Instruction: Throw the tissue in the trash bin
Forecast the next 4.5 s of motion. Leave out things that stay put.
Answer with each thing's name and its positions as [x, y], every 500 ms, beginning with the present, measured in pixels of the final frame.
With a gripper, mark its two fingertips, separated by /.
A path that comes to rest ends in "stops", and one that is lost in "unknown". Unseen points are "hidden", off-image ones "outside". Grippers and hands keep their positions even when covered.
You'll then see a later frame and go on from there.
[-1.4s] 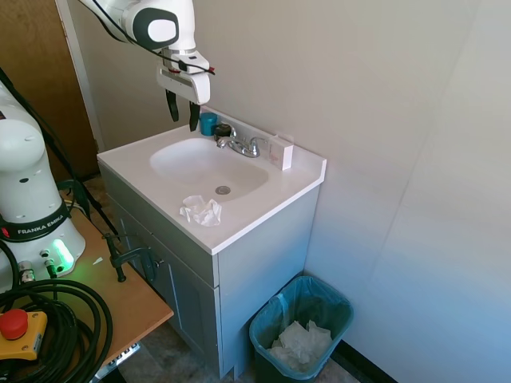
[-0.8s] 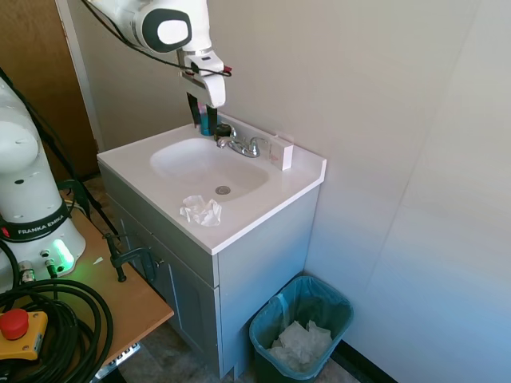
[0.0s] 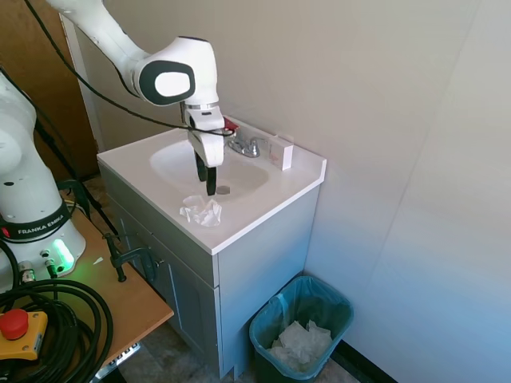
crumpled white tissue: [201, 211] [200, 214] [202, 212] [204, 209] [211, 207] [254, 200] [298, 194] [295, 247] [293, 299] [291, 342]
robot gripper: [202, 181]/[211, 195] [200, 202]/[208, 219] [203, 204]/[209, 217] [206, 205]/[210, 214] [214, 205]/[217, 210] [257, 199]/[259, 203] [300, 192]/[302, 196] [304, 198]/[307, 206] [307, 204]/[312, 216] [310, 209]/[315, 224]

